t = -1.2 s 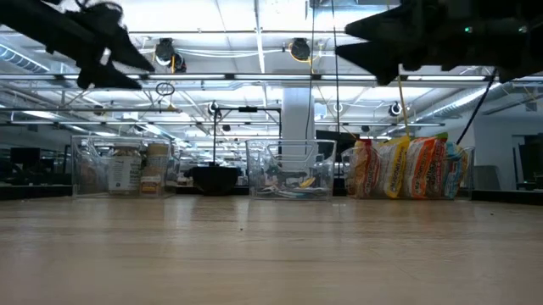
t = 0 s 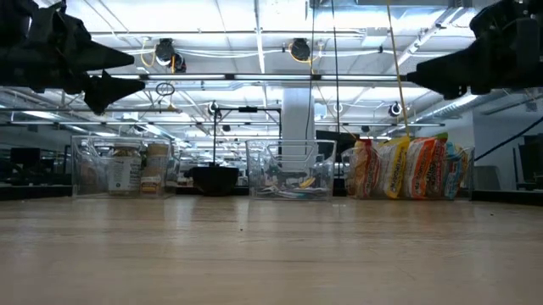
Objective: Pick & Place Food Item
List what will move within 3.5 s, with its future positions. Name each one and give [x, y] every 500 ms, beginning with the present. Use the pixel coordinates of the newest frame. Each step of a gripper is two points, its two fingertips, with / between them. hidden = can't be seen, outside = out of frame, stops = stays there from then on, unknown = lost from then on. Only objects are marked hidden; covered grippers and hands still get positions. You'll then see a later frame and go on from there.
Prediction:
robot's left gripper: [147, 86]/[135, 61] [145, 102]/[135, 81] [145, 101]/[135, 83] [146, 96]/[136, 78] stops
robot's right gripper: [415, 83]/[406, 89] [427, 101]/[417, 104] [426, 107]/[416, 109] [424, 97]/[415, 101] stops

